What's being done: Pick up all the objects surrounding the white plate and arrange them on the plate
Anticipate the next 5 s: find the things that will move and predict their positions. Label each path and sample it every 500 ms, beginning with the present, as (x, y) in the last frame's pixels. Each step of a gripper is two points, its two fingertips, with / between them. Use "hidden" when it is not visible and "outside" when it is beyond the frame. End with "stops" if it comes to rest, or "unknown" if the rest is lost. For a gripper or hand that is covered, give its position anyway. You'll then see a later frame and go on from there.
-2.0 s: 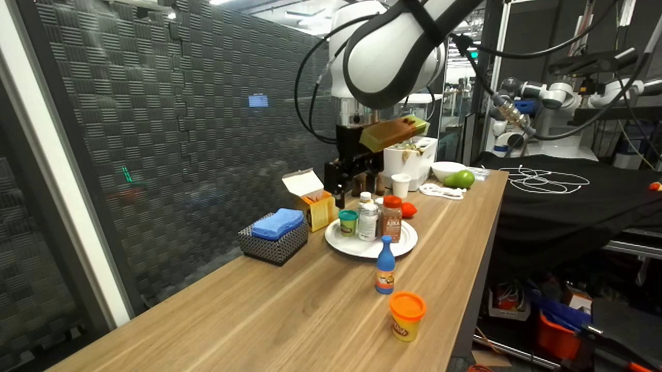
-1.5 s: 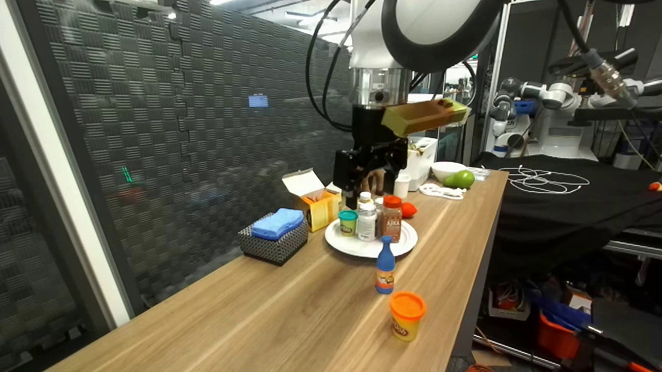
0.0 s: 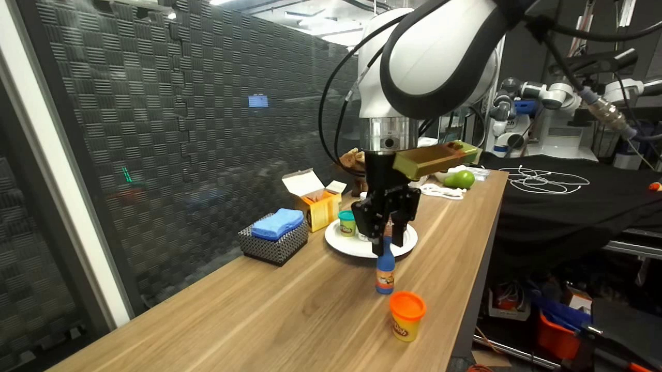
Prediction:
blue toy bottle: (385, 267) (381, 259) (372, 234) (364, 218) (359, 219) (354, 224) stops
gripper: (398, 245)/(379, 254) (390, 244)/(383, 248) (378, 211)/(371, 214) (371, 201)/(364, 204) (364, 206)/(358, 209) (359, 210)/(353, 212) (356, 209)/(349, 211) (356, 212)/(350, 215) (359, 212)/(348, 217) (363, 199)/(337, 210) (362, 188)/(332, 201)

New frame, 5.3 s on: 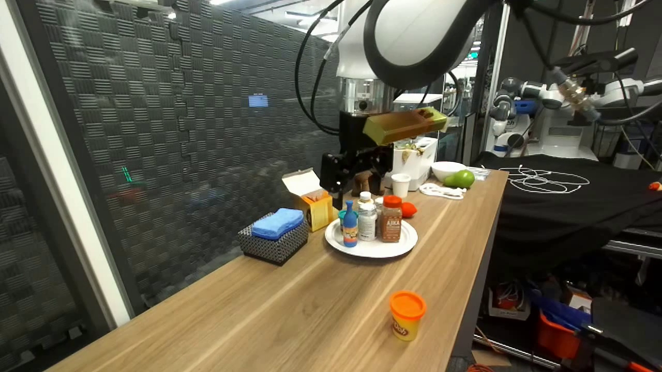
yellow Play-Doh tub with orange lid: (407, 316) (407, 316) (407, 316) (407, 316) (407, 316) (403, 295) (398, 268) (382, 229) (371, 227) (369, 234) (371, 239)
gripper: (373, 194)/(340, 208) (401, 228)/(367, 244) (405, 263)/(374, 284) (420, 283)/(391, 309) (423, 296)/(400, 327) (417, 299)/(404, 319) (408, 263)/(393, 279) (392, 219)/(376, 228) (379, 225)/(362, 233) (379, 230)/(363, 238) (381, 237)/(365, 246)

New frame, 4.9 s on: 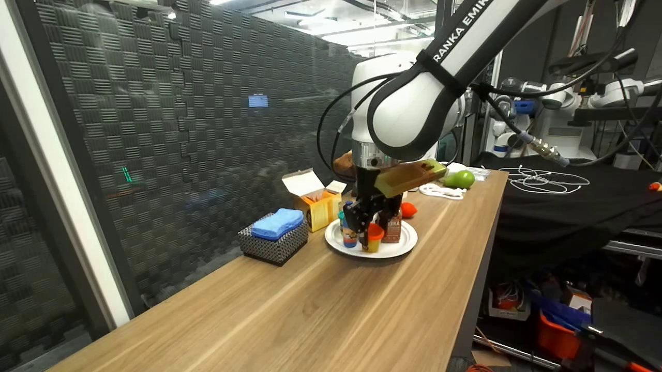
red toy fruit: (407, 210) (407, 210) (407, 210) (407, 210) (407, 210) (407, 210) (407, 210) (407, 210) (407, 209) (407, 202) (413, 184)
gripper: (382, 236)/(365, 244) (380, 235)/(360, 245) (383, 226)/(354, 240) (388, 204)/(356, 215) (419, 159)/(386, 160) (427, 172)/(395, 167) (426, 197)/(396, 195) (423, 205)/(394, 205) (417, 213)/(398, 214) (417, 205)/(400, 206) (424, 184)/(406, 186)

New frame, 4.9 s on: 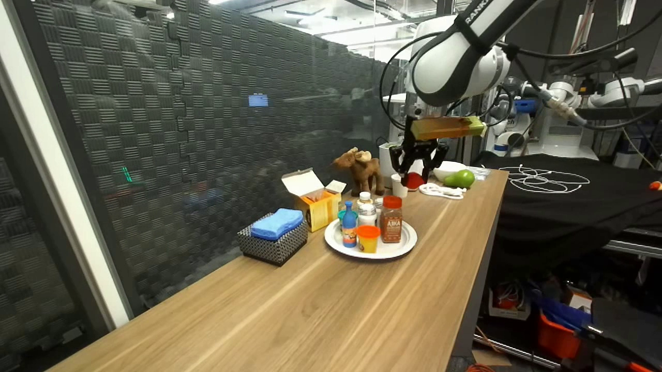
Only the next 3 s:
red toy fruit: (413, 181) (418, 205) (422, 229) (408, 238) (396, 238) (391, 239) (390, 240)
gripper: (423, 184)/(405, 186) (428, 208)/(409, 214) (431, 230)/(414, 238) (417, 238)/(401, 247) (404, 238)/(388, 246) (403, 240)/(387, 249) (406, 237)/(380, 253)

